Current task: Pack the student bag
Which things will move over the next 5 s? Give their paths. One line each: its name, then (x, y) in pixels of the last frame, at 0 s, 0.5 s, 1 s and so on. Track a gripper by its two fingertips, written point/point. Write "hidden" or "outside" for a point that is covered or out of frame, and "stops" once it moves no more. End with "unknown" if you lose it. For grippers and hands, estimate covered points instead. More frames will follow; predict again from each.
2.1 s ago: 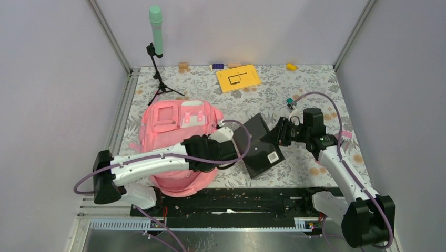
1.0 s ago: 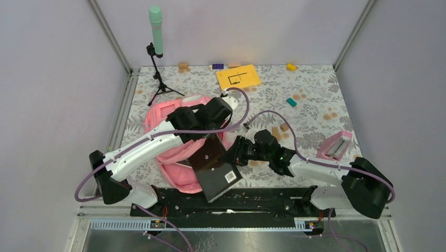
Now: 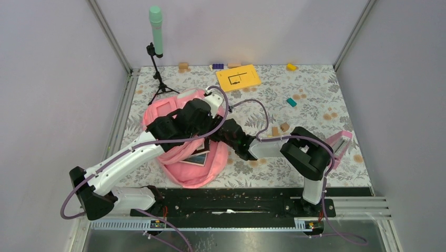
robot's left gripper: (207, 123)/(207, 124) (205, 122)/(206, 123) (204, 123)/(205, 123) (195, 131)/(202, 135) (188, 125)/(206, 134) (184, 121)/(203, 127) (183, 120)/(201, 126) stops
robot's right gripper: (198, 128)/(201, 129) (204, 130)/(220, 130) (218, 135)/(236, 130) (237, 102)/(256, 100) (224, 86)/(240, 89) (219, 74)/(230, 83) (230, 79)/(240, 91) (235, 86)/(242, 94) (238, 85)/(241, 90) (240, 88)/(240, 88) (247, 94)/(247, 94)

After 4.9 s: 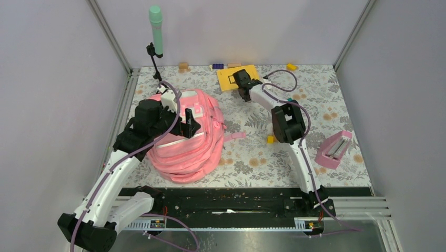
yellow book: (238, 78) (238, 78) (238, 78) (238, 78) (242, 78) (248, 78) (250, 80) (250, 80) (253, 80) (261, 81) (265, 81)
robot's left gripper: (182, 119)/(200, 125) (199, 105)/(215, 103) (224, 80)/(238, 75) (218, 85)/(231, 78) (219, 88)/(230, 79) (234, 92)/(245, 84) (232, 88)/(244, 81) (225, 82)/(235, 73) (229, 82)/(238, 73) (242, 88)/(252, 80) (238, 83)/(249, 76)
robot's right gripper: (246, 93)/(246, 93) (254, 80)/(264, 88) (265, 87)/(278, 93) (263, 90)/(275, 95) (263, 89)/(274, 94) (263, 93)/(274, 98) (264, 89)/(276, 96) (252, 88)/(261, 97) (251, 94)/(257, 104) (263, 94)/(268, 104) (273, 92)/(278, 103)

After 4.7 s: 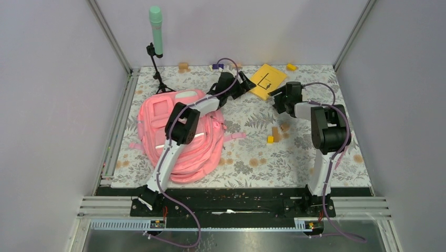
yellow book: (266, 81) (265, 81) (264, 81) (265, 83) (267, 95) (265, 113) (264, 121) (264, 121) (261, 119) (253, 114) (251, 113)
robot's left gripper: (243, 91)/(254, 84) (237, 77)/(247, 70) (240, 84)/(249, 74) (242, 84)/(250, 76) (245, 102)/(255, 96) (250, 131)/(260, 128) (242, 128)/(257, 126) (245, 126)/(259, 121) (246, 123)/(259, 118) (240, 121)/(253, 115) (242, 123)/(254, 118)
robot's right gripper: (269, 93)/(274, 104) (271, 88)/(275, 99) (265, 86)/(269, 96) (265, 89)/(268, 97) (270, 105)/(274, 111) (274, 121)/(280, 126) (271, 111)/(284, 118) (267, 115)/(280, 122) (266, 117)/(275, 122) (263, 111)/(266, 115) (261, 106)/(263, 108)

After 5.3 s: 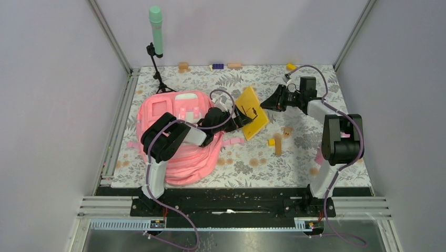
yellow book: (251, 113) (247, 117) (248, 119) (251, 118) (251, 118) (249, 122) (248, 133) (247, 131) (247, 131) (244, 129) (239, 133)
small yellow cube: (272, 142) (272, 142) (272, 142) (272, 142) (272, 142) (272, 145) (272, 156) stops
robot's left gripper: (242, 124)/(253, 120) (247, 130)/(255, 129) (243, 133)/(252, 133) (239, 127)/(251, 124) (234, 128)/(249, 123) (235, 127)/(250, 122) (231, 137)/(247, 134) (229, 139)/(246, 138) (230, 135)/(245, 132) (230, 133)/(244, 131) (225, 131)/(240, 129)
robot's right gripper: (259, 106)/(261, 107) (239, 116)/(240, 117) (238, 121)/(242, 125) (258, 101)/(268, 107) (260, 110)/(273, 116) (254, 124)/(266, 129) (249, 143)/(260, 151) (254, 131)/(266, 139) (252, 126)/(265, 132) (251, 126)/(259, 131) (249, 135)/(252, 139)

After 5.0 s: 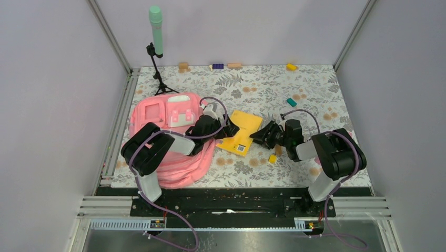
pink backpack: (172, 140) (171, 140) (171, 140) (171, 140) (171, 140) (171, 140) (171, 140) (172, 140) (177, 141) (182, 141) (185, 140)
yellow book: (239, 133) (238, 129) (245, 130) (257, 125) (268, 124) (267, 136) (264, 136) (259, 137) (250, 143) (240, 150) (223, 148)
robot's left gripper: (226, 131)/(240, 129) (225, 131)/(239, 129) (231, 136)/(244, 135) (232, 136)/(246, 138) (213, 132)/(231, 140) (187, 164)/(208, 173) (179, 162)/(200, 167) (186, 160)/(192, 161) (188, 135)/(188, 136) (206, 125)/(207, 125) (213, 120)/(213, 121)
robot's right gripper: (249, 135)/(252, 139) (248, 131)/(249, 131) (245, 133)/(247, 135) (249, 135)/(250, 136) (270, 127)/(272, 127) (269, 139)/(270, 140) (266, 139)/(268, 140) (264, 139)/(265, 140) (264, 147)/(265, 148) (244, 152)/(245, 153) (227, 162)/(228, 163)

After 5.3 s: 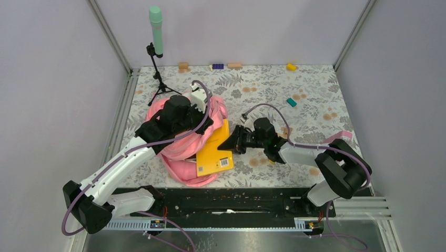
pink backpack: (187, 140) (188, 138) (190, 136) (190, 136) (192, 136) (196, 137) (201, 138) (216, 134) (222, 129) (222, 125) (222, 125)
black book: (198, 143) (202, 140) (208, 137) (208, 137) (207, 138) (212, 140) (217, 142) hidden hidden hidden hidden
yellow book: (213, 148) (206, 140) (201, 137) (202, 137) (201, 138) (206, 140) (212, 142) hidden hidden hidden hidden
robot's left gripper: (213, 121)/(213, 121) (213, 119)/(213, 120) (212, 118)/(213, 119) (212, 118)/(213, 118) (206, 121)/(206, 121) (207, 124)/(208, 124) (221, 126)/(221, 127) (216, 119)/(232, 130) (188, 153)/(205, 153) (191, 163)/(206, 164) (199, 159)/(211, 161)
robot's right gripper: (218, 148)/(219, 149) (204, 139)/(206, 140) (201, 133)/(211, 135) (214, 134)/(229, 133) (228, 134)/(239, 129) (224, 141)/(240, 138) (235, 140)/(235, 140) (260, 130)/(260, 130) (259, 117)/(259, 117) (259, 111)/(259, 111) (258, 111)/(258, 111)

